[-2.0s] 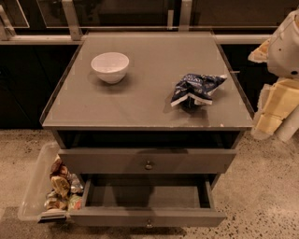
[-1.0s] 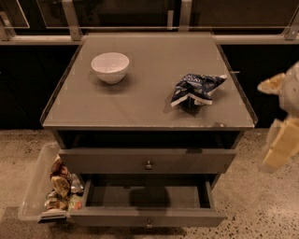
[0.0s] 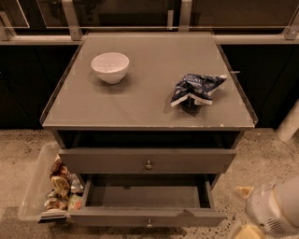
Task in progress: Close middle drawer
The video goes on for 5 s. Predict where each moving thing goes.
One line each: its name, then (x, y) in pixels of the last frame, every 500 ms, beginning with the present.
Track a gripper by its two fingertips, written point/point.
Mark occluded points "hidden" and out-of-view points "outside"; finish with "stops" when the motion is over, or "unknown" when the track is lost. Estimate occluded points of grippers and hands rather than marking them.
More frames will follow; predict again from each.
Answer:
robot gripper: (235, 190)/(232, 237) (221, 207)/(221, 237) (216, 211)/(217, 237) (211, 216)/(213, 237) (209, 220)/(211, 237) (211, 221)/(212, 237) (208, 226)/(205, 237) (202, 233)/(200, 237) (200, 236)/(199, 237) (195, 230)/(195, 235) (191, 227)/(192, 231)

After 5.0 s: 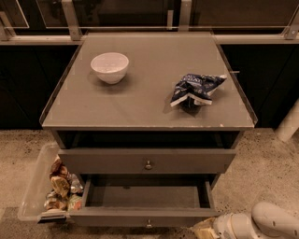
gray drawer with metal knob: (148, 201) (148, 198) (148, 192) (148, 190) (148, 185) (148, 183) (148, 180) stops
robot gripper: (191, 227)/(192, 231) (190, 221)/(191, 225) (189, 211)/(190, 215) (188, 207)/(189, 211) (189, 199)/(190, 203) (188, 195)/(189, 199) (187, 191)/(188, 195) (192, 194)/(193, 198) (199, 200)/(199, 204) (204, 206)/(204, 210) (207, 203)/(201, 212)

